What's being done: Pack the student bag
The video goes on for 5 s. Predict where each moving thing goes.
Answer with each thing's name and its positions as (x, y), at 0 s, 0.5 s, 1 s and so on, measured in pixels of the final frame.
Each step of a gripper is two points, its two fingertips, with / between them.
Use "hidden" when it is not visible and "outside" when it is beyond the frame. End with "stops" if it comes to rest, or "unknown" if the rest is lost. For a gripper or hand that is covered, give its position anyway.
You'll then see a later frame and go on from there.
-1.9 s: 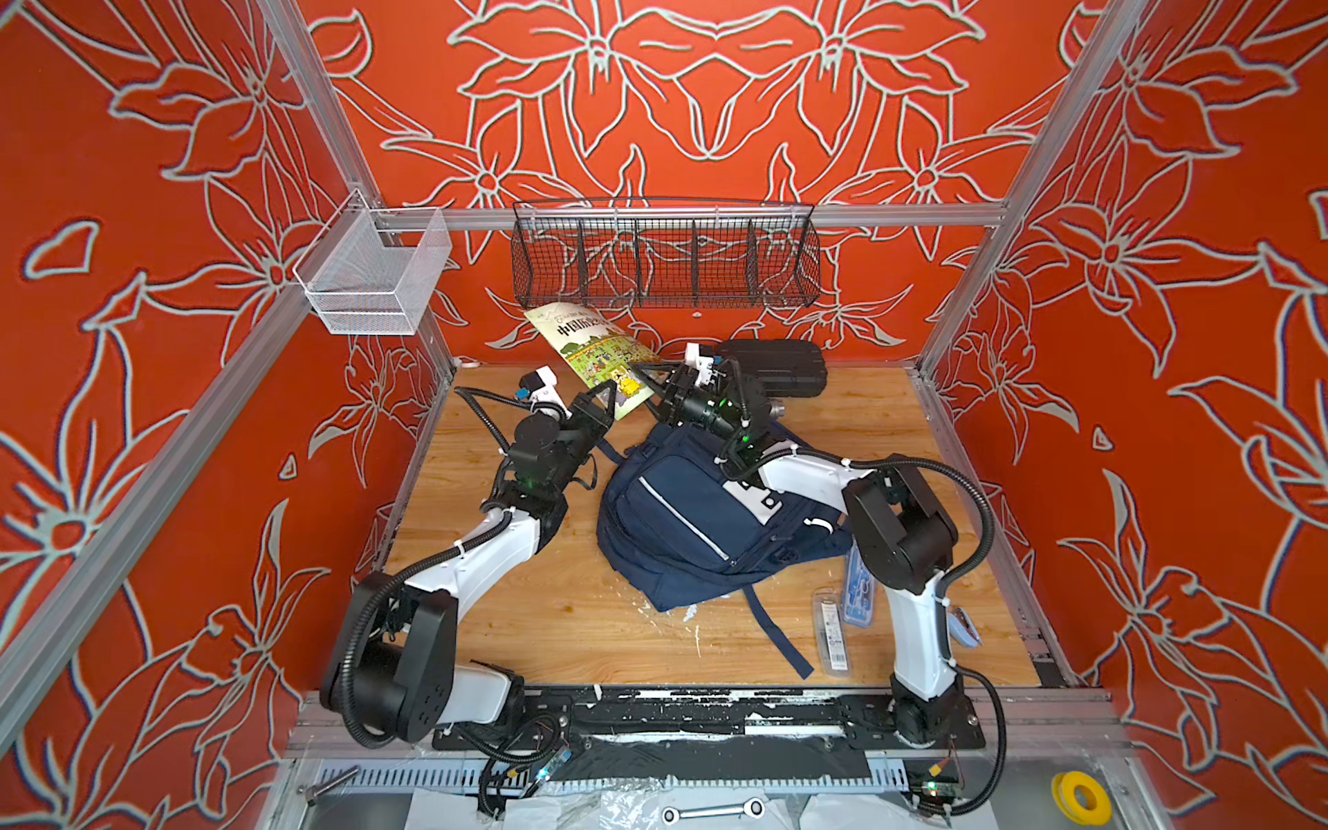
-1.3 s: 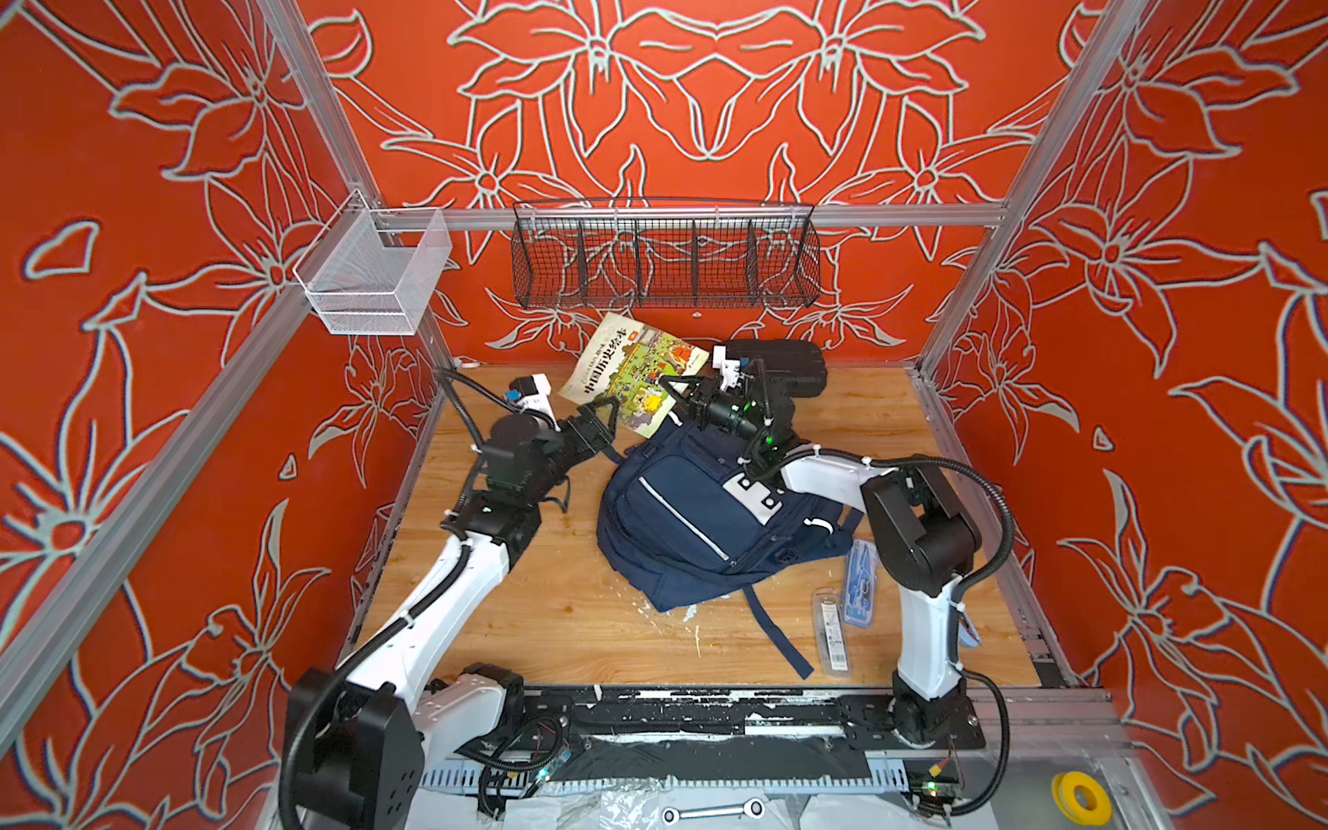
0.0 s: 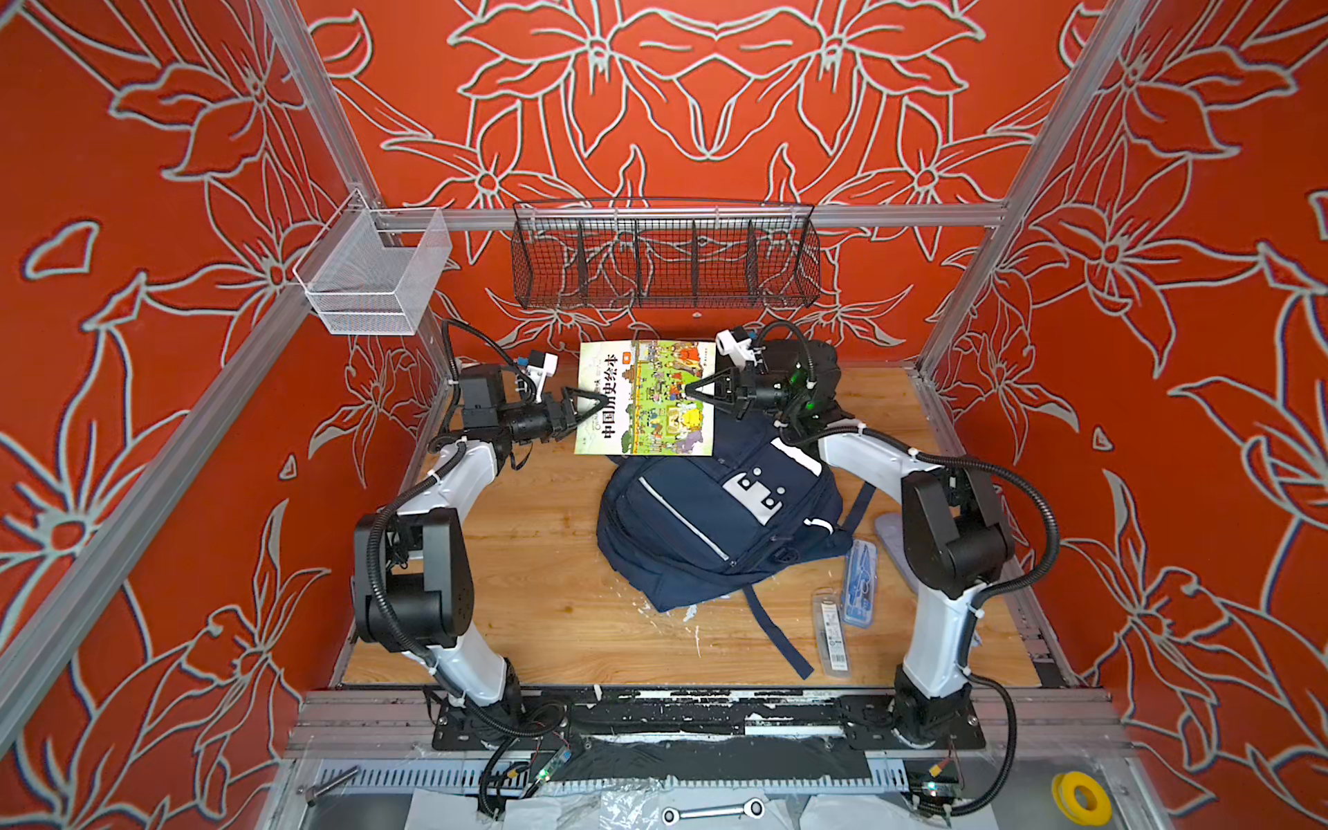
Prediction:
yellow-green picture book: (645, 398) (650, 409) (607, 415) (563, 422) (526, 422) (519, 408) (539, 448) (598, 475) (648, 479) (665, 480) (680, 481)
navy blue backpack: (716, 506) (716, 506) (716, 506) (716, 506) (711, 503) (693, 491) (701, 486) (701, 481) (701, 481) (707, 482) (713, 483)
left gripper: (606, 396)/(606, 403) (606, 403)/(606, 409) (568, 409)/(568, 416) (530, 416)/(530, 424) (497, 416)/(497, 424) (487, 402)/(487, 411) (504, 442)/(504, 450) (560, 469)/(560, 477) (617, 473)/(617, 481) (628, 478)/(627, 486) (636, 483)/(634, 491)
right gripper: (685, 386)/(687, 392) (689, 390)/(693, 400) (671, 435)/(678, 447) (653, 481)/(663, 494) (636, 509)/(649, 522) (630, 469)/(642, 477) (660, 425)/(668, 434) stops

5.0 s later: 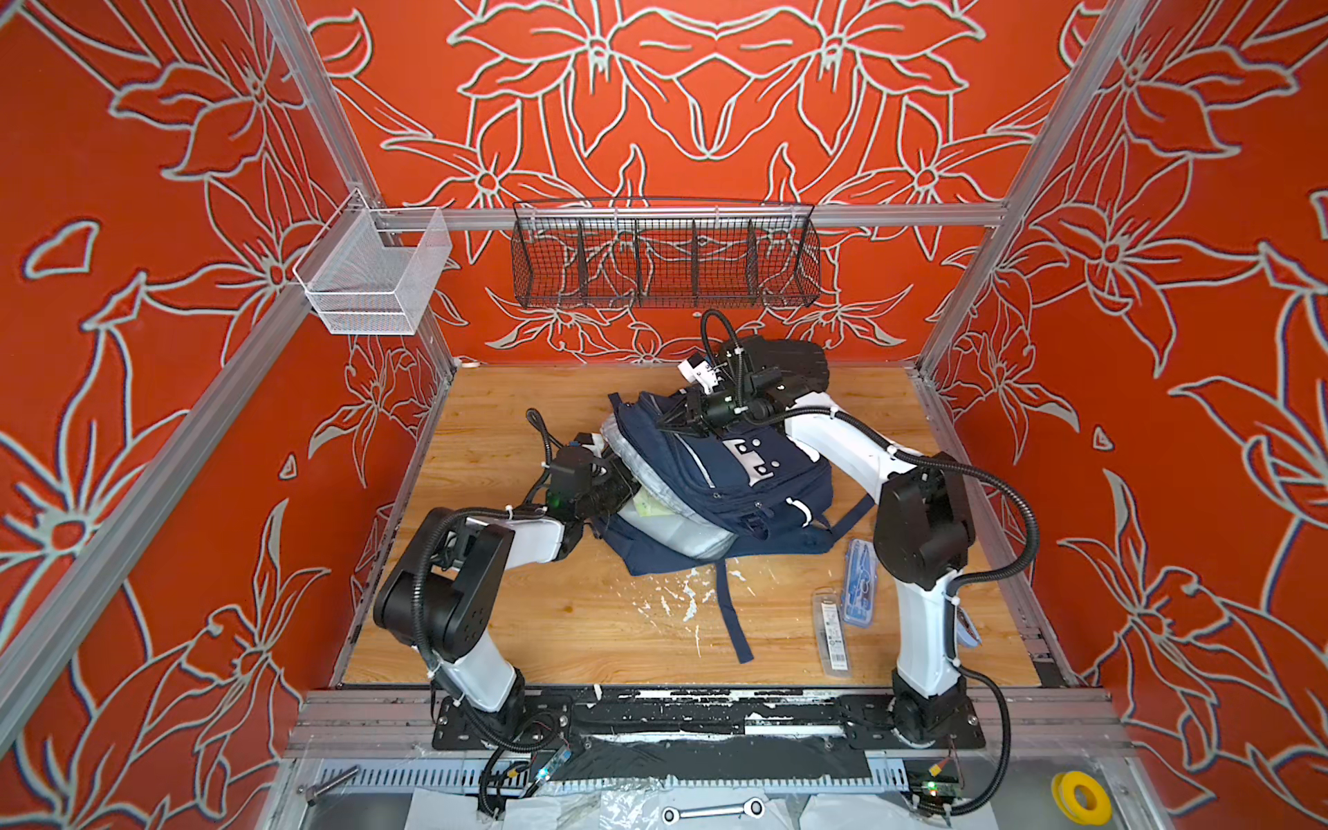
yellow-green picture book: (681, 481) (660, 489) (661, 490) (653, 475) (659, 466) (683, 467) (700, 486) (703, 492) hidden hidden hidden
left gripper: (637, 483)/(635, 492) (630, 489)/(626, 499) (631, 495)/(626, 505) (618, 485)/(616, 494) (628, 478)/(627, 486) (657, 478)/(657, 486) (651, 466)/(655, 481) (614, 454)/(614, 474) (628, 437)/(622, 453) (639, 430)/(628, 443) (637, 442)/(623, 457)
right gripper: (666, 419)/(674, 427) (662, 417)/(671, 426) (664, 417)/(672, 425) (678, 404)/(687, 413) (686, 396)/(693, 404) (691, 390)/(697, 398) (687, 406)/(694, 415) (683, 416)/(692, 425) (671, 413)/(679, 422) (665, 423)/(675, 432) (669, 435)/(679, 443)

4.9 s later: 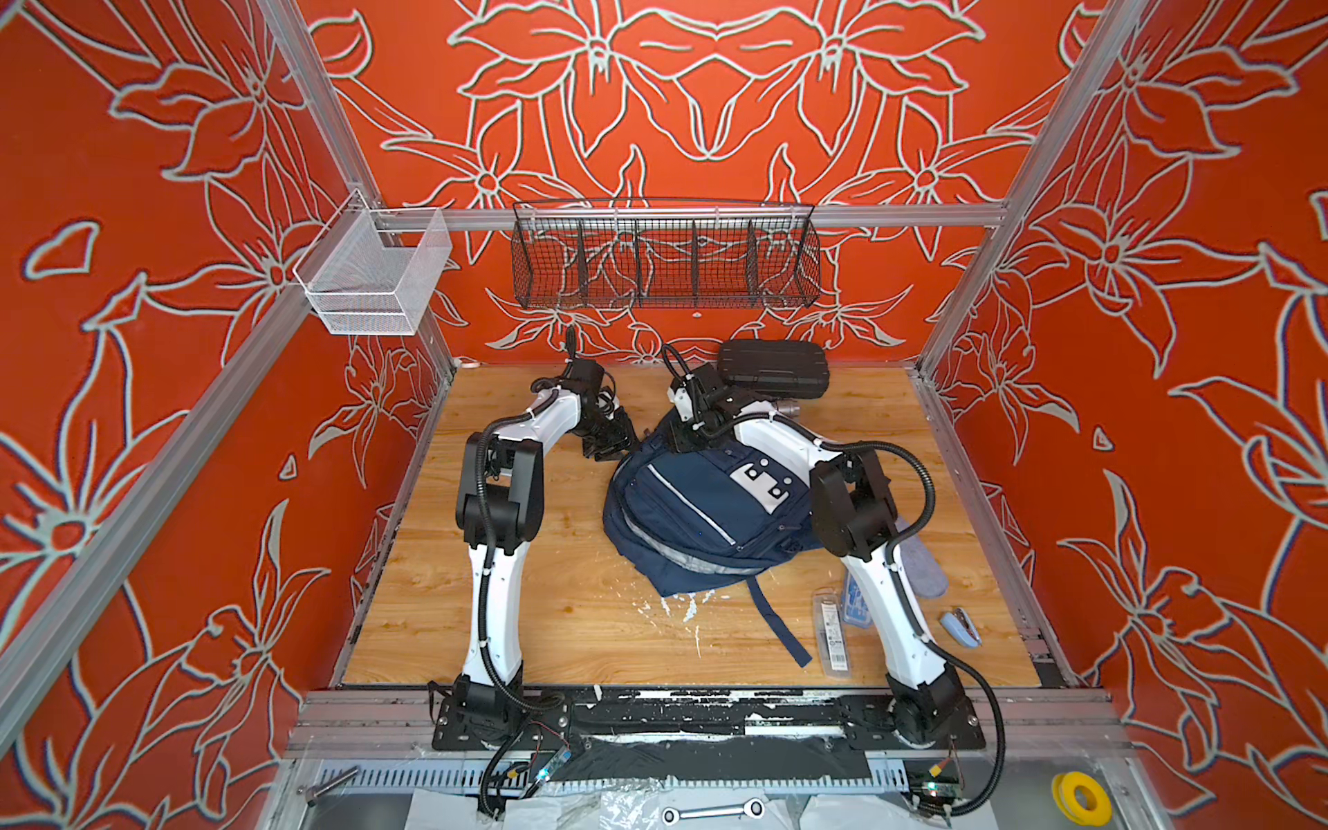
left gripper: (637, 440)/(623, 454) (637, 449)/(624, 464) (641, 451)/(628, 466) (648, 442)/(634, 458) (653, 436)/(636, 454) (660, 436)/(637, 454) (662, 438)/(636, 455) (653, 441)/(632, 456) (651, 430)/(631, 444) (654, 415)/(636, 428) (657, 410)/(640, 421)
right gripper: (668, 436)/(678, 444) (671, 432)/(681, 440) (674, 432)/(684, 440) (678, 437)/(688, 446) (681, 440)/(691, 448) (681, 440)/(691, 448) (681, 440)/(691, 448) (682, 442)/(693, 450) (680, 421)/(689, 429) (684, 405)/(694, 412) (680, 401)/(691, 409)

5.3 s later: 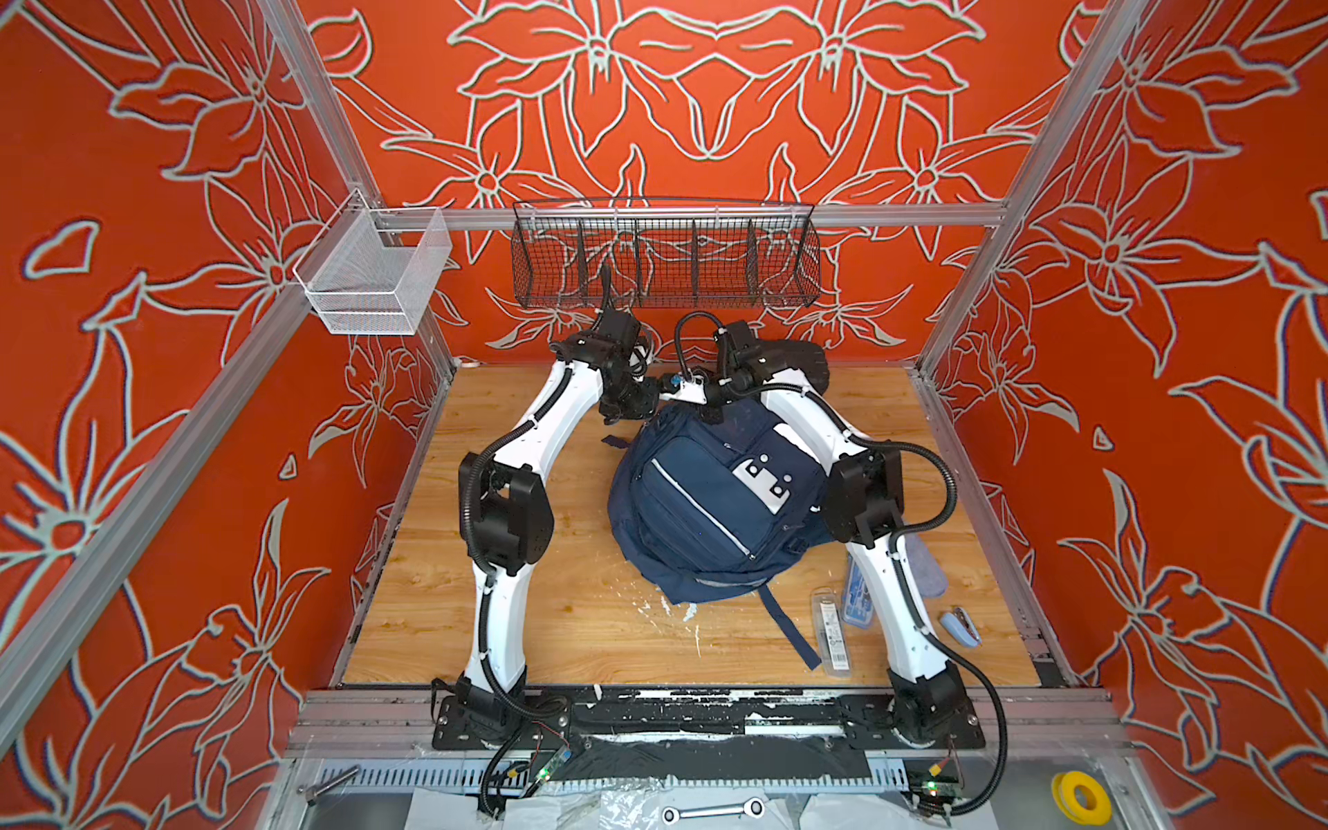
navy blue backpack: (722, 498) (699, 473) (713, 476) (704, 507) (707, 508) (706, 508) (701, 481) (704, 441) (714, 451) (717, 477) (720, 476)
left gripper: (658, 409)/(641, 419) (625, 386)/(616, 396) (618, 386)/(609, 395) (650, 384)/(642, 392) (662, 384)/(654, 392) (664, 384)/(655, 392) (647, 385)/(640, 394) (615, 395)/(612, 408) (619, 411)/(617, 421) (649, 386)/(645, 396) (654, 387)/(650, 397)
right gripper: (674, 400)/(685, 409) (703, 376)/(714, 386) (764, 376)/(774, 385) (768, 402)/(780, 413) (718, 398)/(728, 408) (706, 386)/(716, 395) (709, 365)/(718, 375) (744, 338)/(751, 351) (749, 352)/(757, 364) (709, 379)/(720, 389) (690, 390)/(702, 400)

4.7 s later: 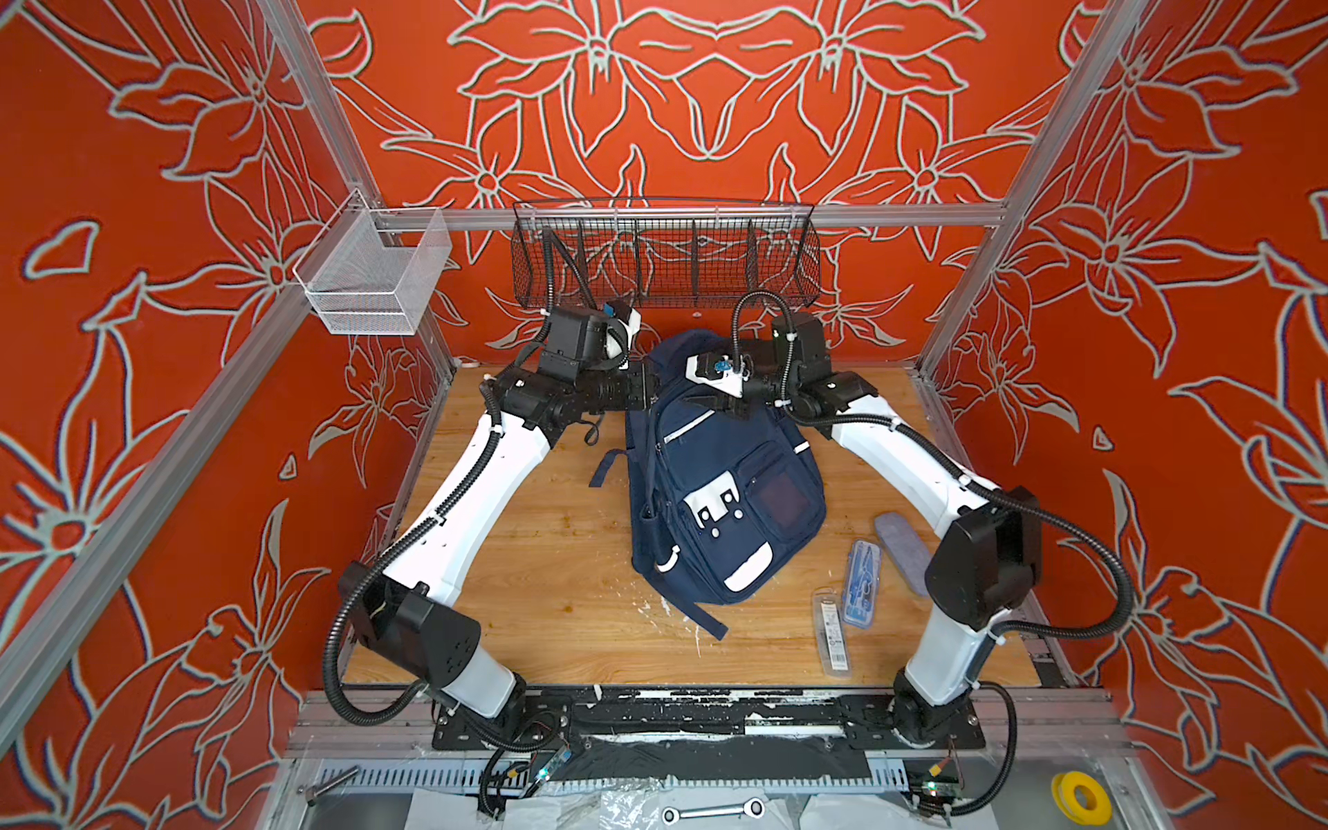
navy blue backpack: (720, 475) (720, 477) (715, 478) (709, 479) (708, 491) (708, 540) (707, 564) (701, 560) (683, 549) (686, 539) (683, 521)
left gripper: (654, 386)/(650, 396) (654, 387)/(650, 398) (637, 405)/(635, 417) (620, 446)/(621, 462) (615, 458)/(618, 479) (616, 430)/(617, 453) (622, 436)/(611, 452) (619, 461)/(597, 470) (579, 467)/(567, 480) (574, 485)/(563, 501) (575, 500)/(562, 517)
right gripper: (699, 390)/(712, 400) (683, 390)/(695, 399) (670, 379)/(681, 388) (675, 366)/(685, 376) (672, 377)/(682, 386) (641, 417)/(654, 428) (689, 454)/(701, 468) (774, 478)/(783, 495) (782, 481)/(791, 498) (771, 476)/(780, 493) (757, 450)/(768, 463)

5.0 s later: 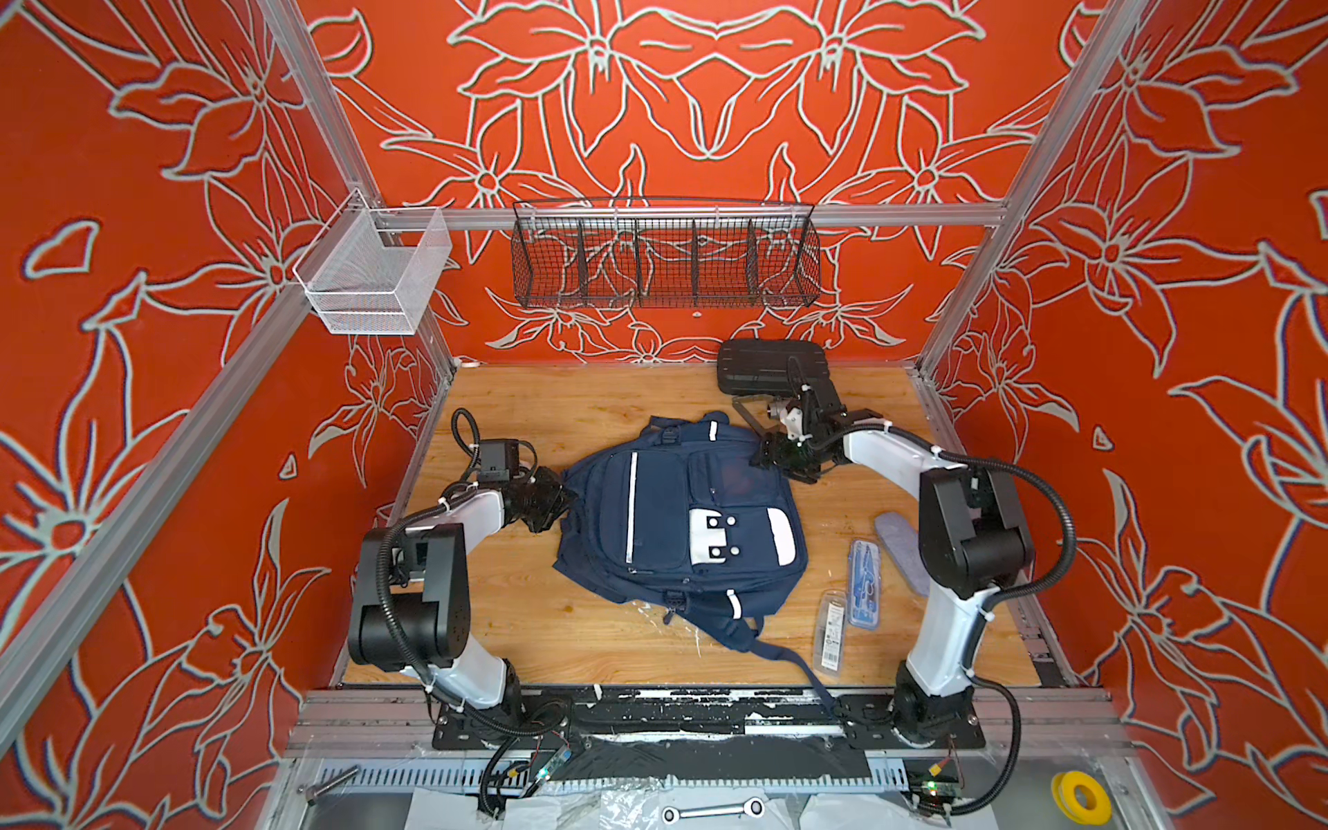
navy blue backpack: (683, 521) (684, 521) (684, 521) (681, 522) (676, 523) (674, 515) (675, 499) (679, 493) stops
left gripper: (575, 500)/(562, 517) (580, 521)/(567, 537) (585, 542)/(573, 556) (584, 555)/(572, 570) (581, 559)/(569, 574) (581, 551)/(569, 566) (582, 533)/(571, 547) (586, 509)/(577, 522) (596, 500)/(588, 514) (602, 500)/(593, 513) (603, 490)/(595, 504)
right gripper: (757, 450)/(768, 463) (731, 474)/(744, 486) (705, 499)/(719, 509) (669, 525)/(685, 536) (632, 559)/(649, 571) (618, 575)/(634, 586) (626, 544)/(642, 556) (646, 504)/(660, 515) (642, 487)/(656, 498) (630, 483)/(645, 493) (661, 510)/(675, 522)

